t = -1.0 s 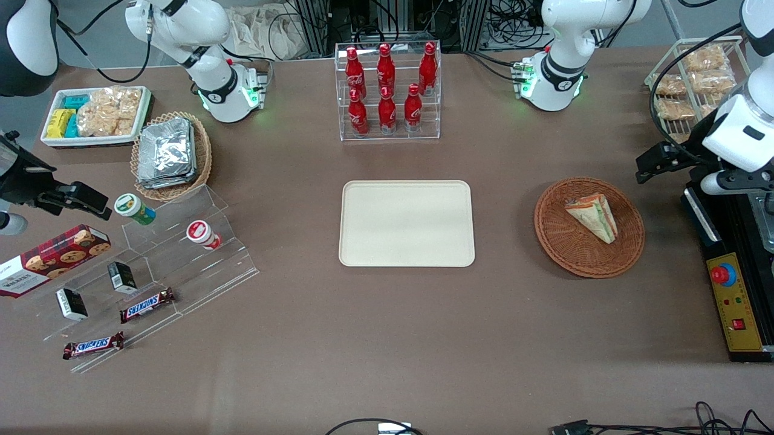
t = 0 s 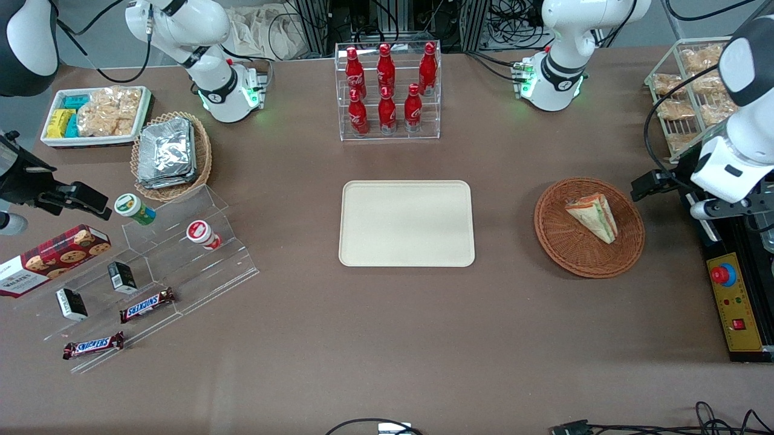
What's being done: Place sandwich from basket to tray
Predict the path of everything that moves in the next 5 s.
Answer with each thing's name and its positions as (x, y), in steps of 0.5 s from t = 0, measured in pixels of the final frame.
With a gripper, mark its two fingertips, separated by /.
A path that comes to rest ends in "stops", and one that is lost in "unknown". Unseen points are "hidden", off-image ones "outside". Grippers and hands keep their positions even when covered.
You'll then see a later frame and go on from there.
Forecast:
wrapped triangular sandwich: (594, 216) (594, 216) (594, 216) (594, 216) (594, 216) (594, 216) (594, 216) (594, 216) (559, 215) (515, 214) (482, 212)
gripper: (634, 197)/(677, 192) (614, 201)/(649, 190) (600, 207)/(629, 194) (596, 209)/(622, 195) (591, 216)/(615, 201) (586, 218)/(606, 204) (589, 218)/(598, 212) (590, 212)/(596, 209) (554, 207)/(562, 205) (507, 199)/(515, 199) (475, 196)/(483, 197)

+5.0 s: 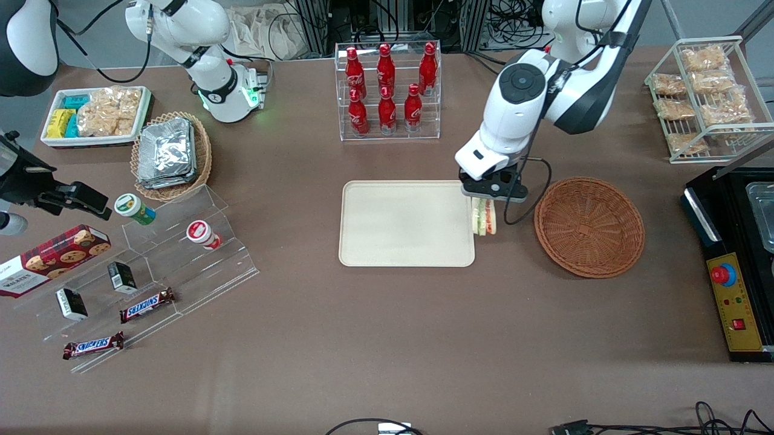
wrapped triangular sandwich: (484, 211) (468, 215) (452, 219) (441, 221) stops
gripper: (478, 196)/(486, 197) (453, 201)/(461, 203) (446, 214)/(453, 215) (439, 214)/(445, 216) (434, 212)/(449, 215) (433, 221)/(465, 223) (439, 236)/(473, 233) (468, 255)/(505, 246) (495, 259)/(533, 245) (566, 232)/(610, 221) (630, 190)/(680, 184)

